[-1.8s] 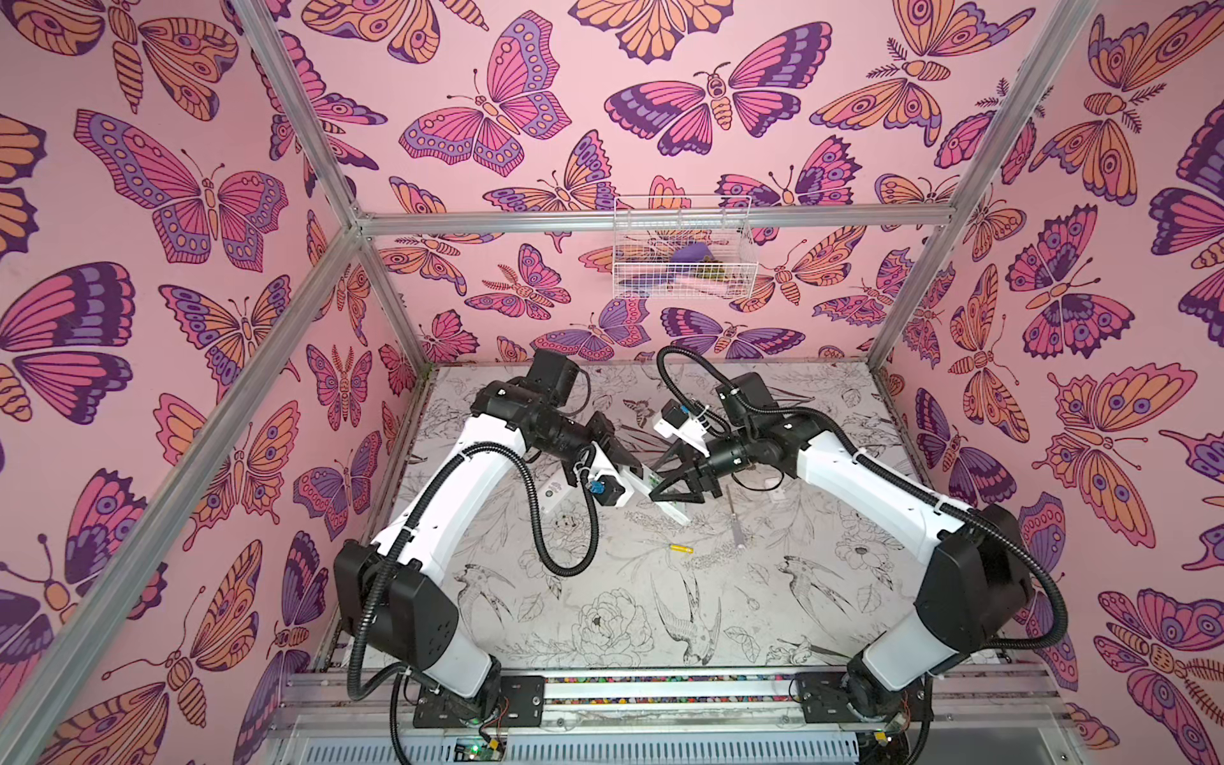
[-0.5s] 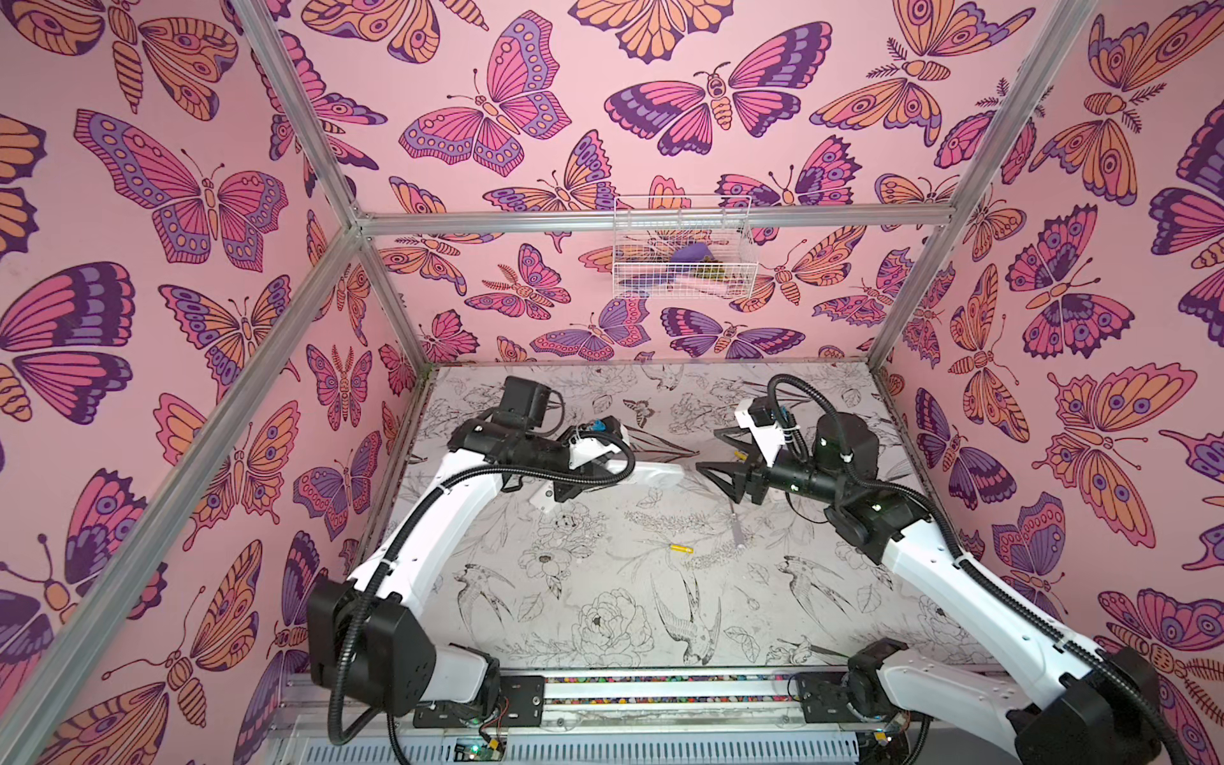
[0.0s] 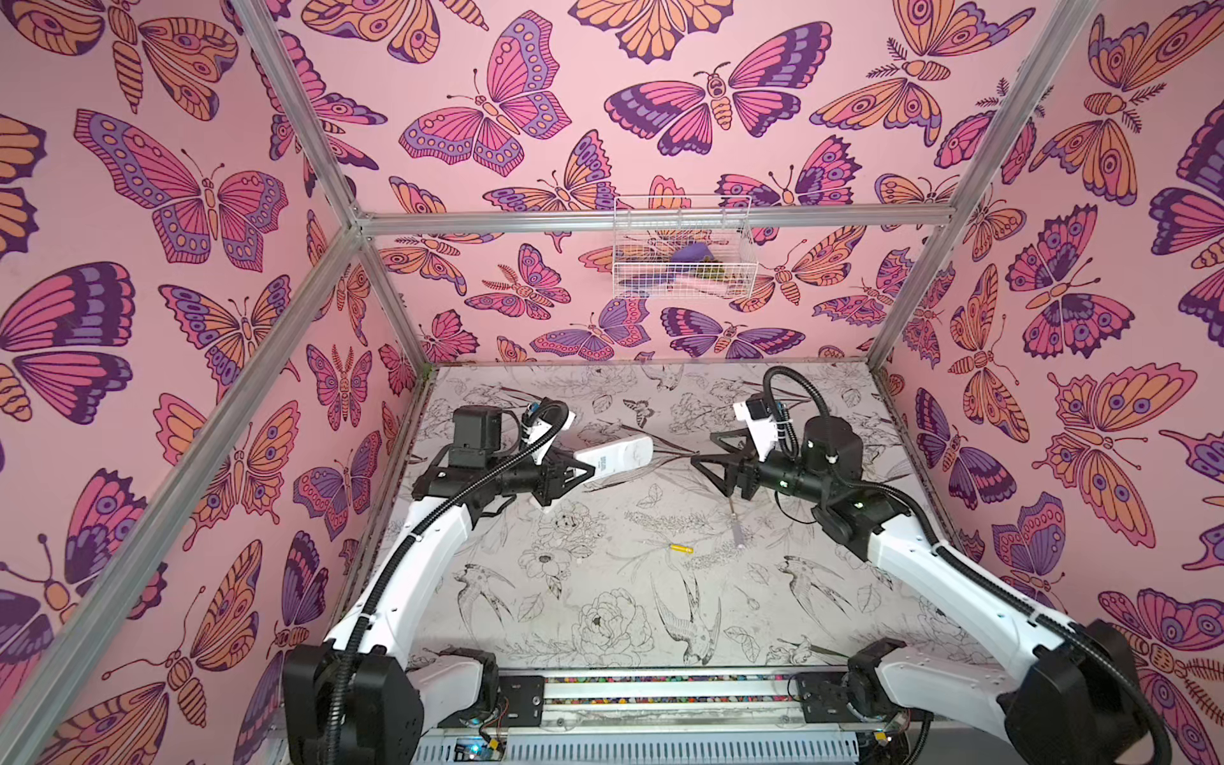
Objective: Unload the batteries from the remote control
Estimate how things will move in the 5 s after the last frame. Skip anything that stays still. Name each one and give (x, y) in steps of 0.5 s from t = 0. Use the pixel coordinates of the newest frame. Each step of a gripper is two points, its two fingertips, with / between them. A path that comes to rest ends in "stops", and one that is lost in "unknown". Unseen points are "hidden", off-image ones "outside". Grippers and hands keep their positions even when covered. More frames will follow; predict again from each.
white remote control: (610, 459) (604, 492) (601, 492) (602, 484) (602, 484) (602, 484) (602, 484) (606, 485) stops
white battery cover: (639, 451) (629, 485) (626, 481) (627, 471) (627, 470) (627, 470) (627, 470) (631, 472) stops
robot's left gripper: (589, 466)/(594, 470) (589, 501)/(594, 500) (580, 506)/(585, 505) (583, 497)/(586, 496) (583, 499)/(586, 498) (583, 498)/(586, 497) (582, 498)/(585, 497) (587, 500)/(590, 499) stops
robot's right gripper: (692, 459)/(711, 439) (677, 465)/(692, 460) (646, 493)/(658, 496) (634, 478)/(644, 481) (629, 474)/(637, 476) (625, 477)/(632, 478) (624, 479)/(630, 480) (626, 482)/(634, 483) (629, 481)/(636, 482) stops

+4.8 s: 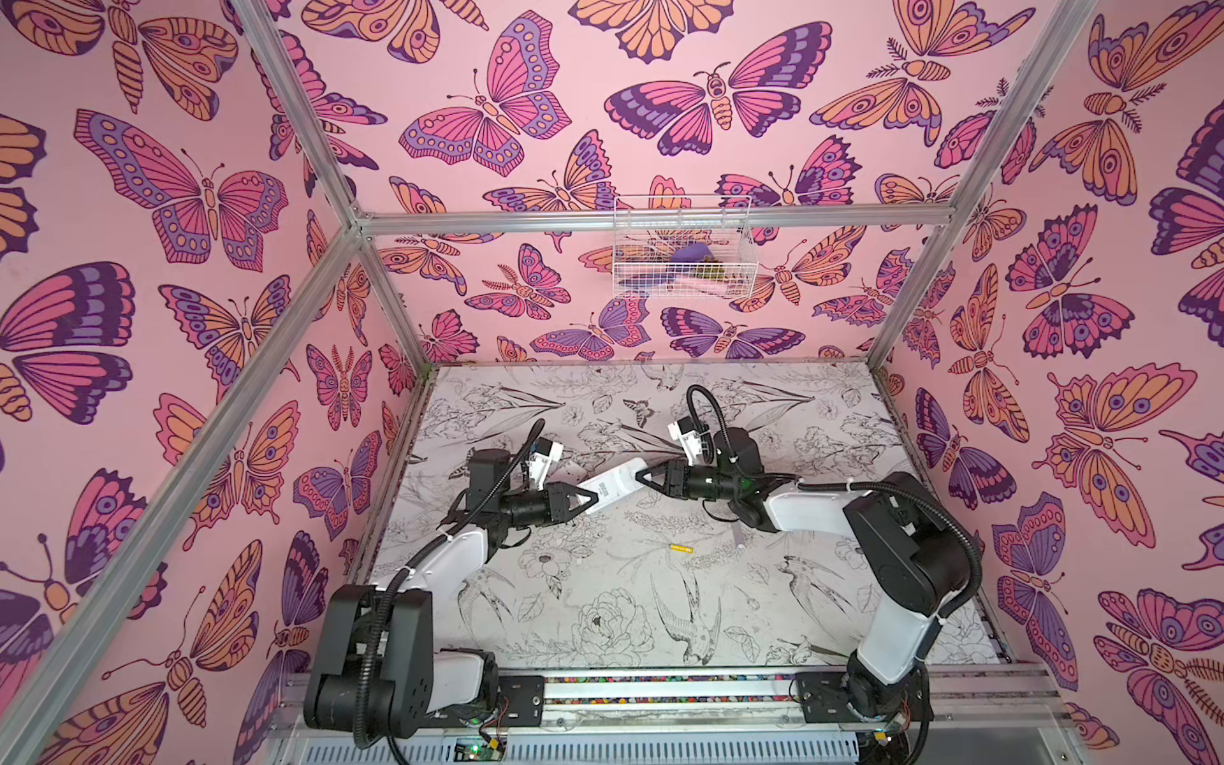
white remote control: (614, 484) (617, 485) (621, 487) (625, 492) (626, 496) (622, 497) (620, 495) (621, 495) (628, 497) stops
white battery cover: (637, 470) (640, 470) (644, 472) (648, 478) (652, 488) (658, 508) (657, 542) (653, 557) stops
robot's left gripper: (594, 500)/(598, 499) (600, 503)/(604, 502) (600, 501)/(603, 500) (606, 505)/(610, 505) (605, 513)/(609, 511) (608, 510)/(612, 508) (609, 506)/(613, 505) (607, 505)/(611, 503) (620, 512)/(625, 510) (613, 514)/(624, 509) (601, 514)/(621, 508)
robot's right gripper: (635, 478)/(641, 479) (634, 483)/(644, 485) (639, 474)/(644, 476) (646, 487)/(655, 489) (654, 485)/(661, 487) (651, 490)/(656, 492) (652, 495)/(656, 496) (668, 501)/(676, 501) (722, 518)/(735, 518) (742, 526)/(756, 526) (739, 531)/(753, 532)

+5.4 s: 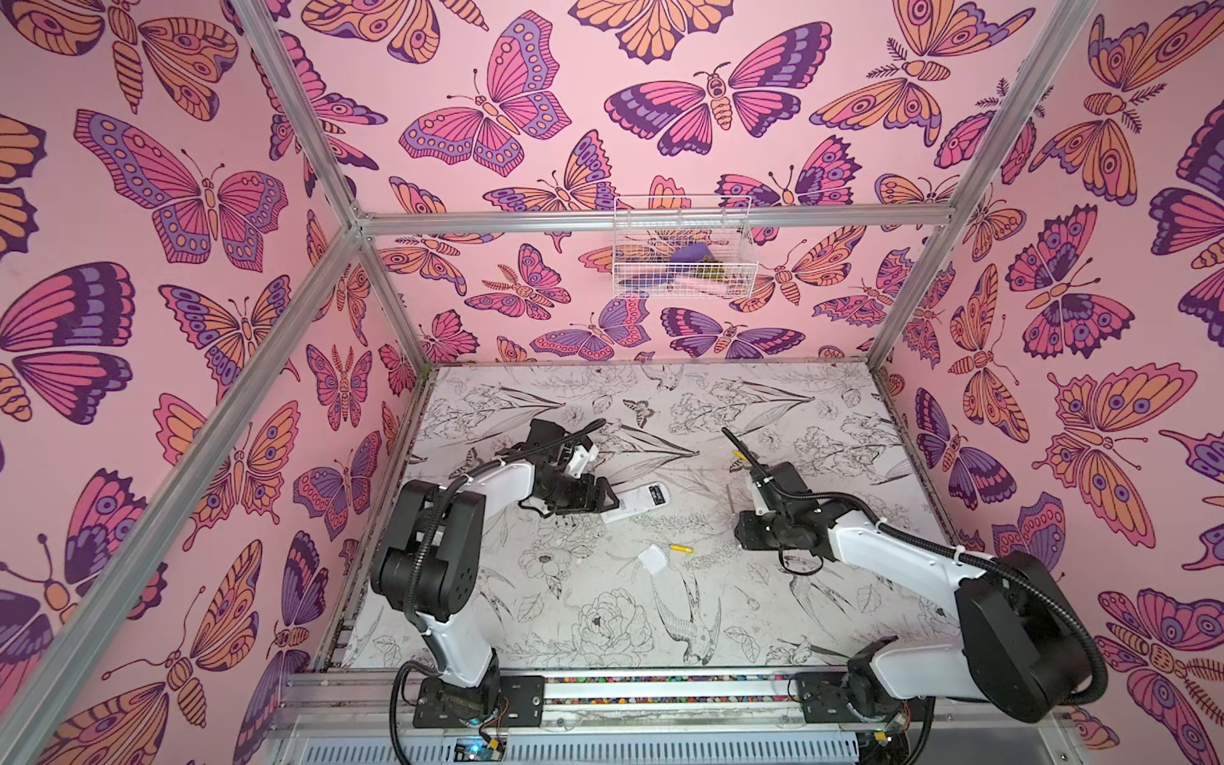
clear-handled screwdriver: (734, 520) (734, 520) (734, 520) (734, 520) (734, 519) (732, 514) (729, 509) (683, 506) (646, 506) (636, 519) (635, 520)
robot's left gripper: (592, 507)/(619, 505) (588, 513)/(626, 525) (589, 509)/(619, 535) (579, 494)/(607, 522) (571, 490)/(601, 518) (579, 481)/(613, 514) (568, 468)/(606, 493) (554, 460)/(588, 478) (580, 472)/(596, 490) (602, 487)/(611, 503) (615, 502)/(616, 503)
robot's right gripper: (735, 533)/(750, 533) (734, 532)/(749, 532) (734, 530)/(748, 530) (736, 537)/(750, 537) (736, 539)/(750, 538) (734, 538)/(746, 538) (732, 535)/(740, 534) (690, 519)/(694, 516) (663, 526)/(663, 522) (655, 539)/(654, 535) (655, 539)/(654, 535)

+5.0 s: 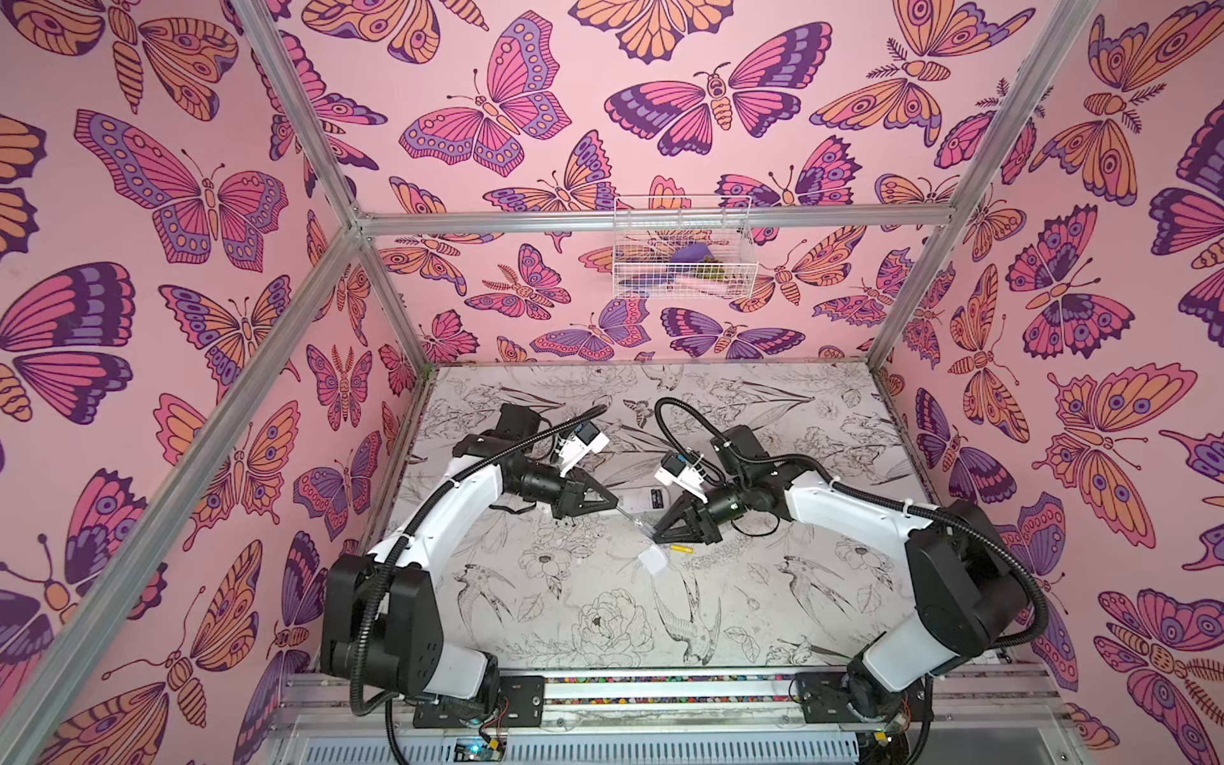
clear-handled screwdriver: (635, 520) (628, 508) (602, 462) (602, 453) (607, 446) (610, 440) (610, 438) (620, 439) (650, 444) (685, 464) (704, 492)
robot's left gripper: (615, 502)/(616, 503) (607, 494)/(608, 495) (581, 461)/(582, 461) (584, 452)/(584, 452) (590, 442)/(590, 441) (588, 432)/(588, 431) (589, 432)/(590, 431) (590, 435)/(592, 432) (581, 435)/(596, 428) (588, 435)/(616, 455) (631, 473)/(639, 515)
robot's right gripper: (655, 539)/(654, 535) (670, 528)/(673, 514) (659, 475)/(668, 473) (636, 449)/(637, 455) (626, 442)/(624, 448) (617, 443)/(615, 449) (611, 441)/(610, 446) (612, 441)/(611, 443) (671, 442)/(671, 443) (696, 464)/(699, 462) (716, 494)/(719, 490)

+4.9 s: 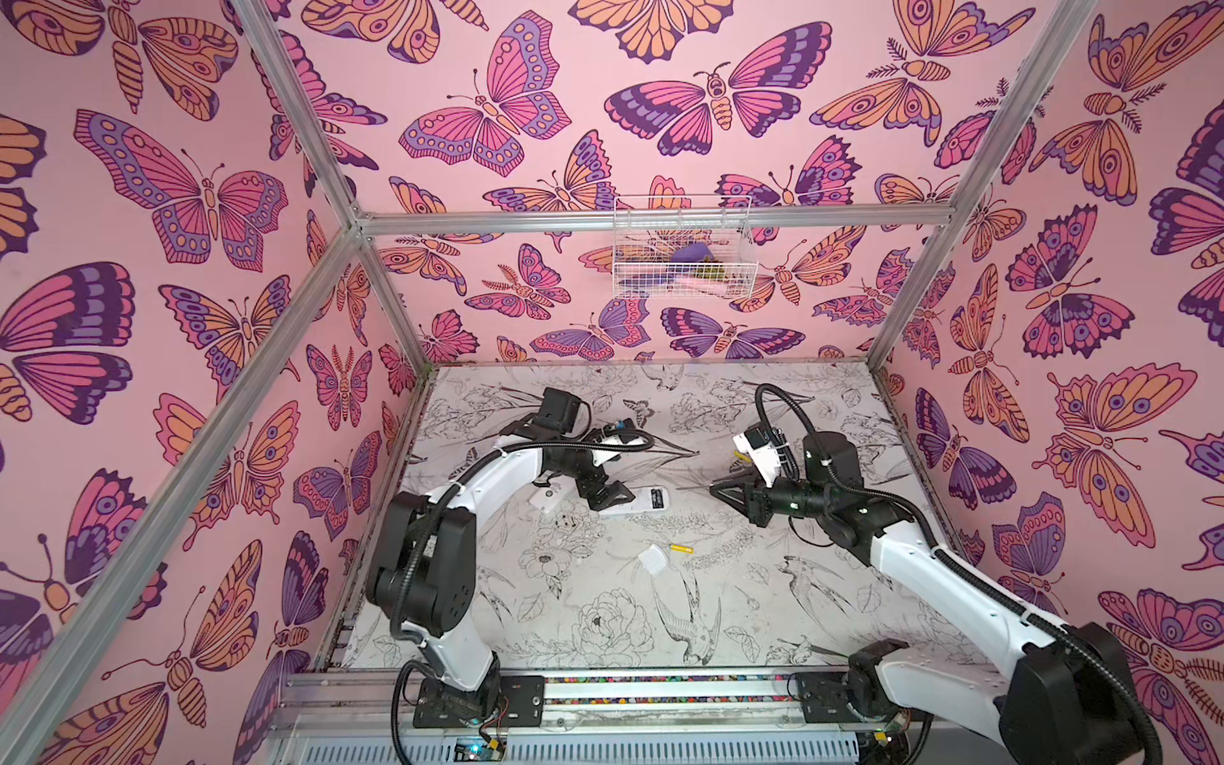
white remote control: (631, 501) (631, 501) (631, 501) (619, 510) (595, 546) stops
clear-handled screwdriver: (700, 488) (713, 502) (712, 512) (706, 521) (684, 551) (663, 556) (644, 552) stops
robot's left gripper: (619, 459)/(633, 498) (645, 477)/(648, 519) (651, 488)/(652, 526) (640, 498)/(640, 523) (611, 537)/(612, 566) (602, 535)/(604, 574) (593, 534)/(595, 567) stops
robot's right gripper: (711, 490)/(714, 486) (726, 509)/(729, 504) (723, 516)/(727, 511) (718, 524)/(722, 518) (696, 552)/(698, 545) (671, 566)/(672, 559) (655, 553)/(656, 545) (648, 547)/(649, 540) stops

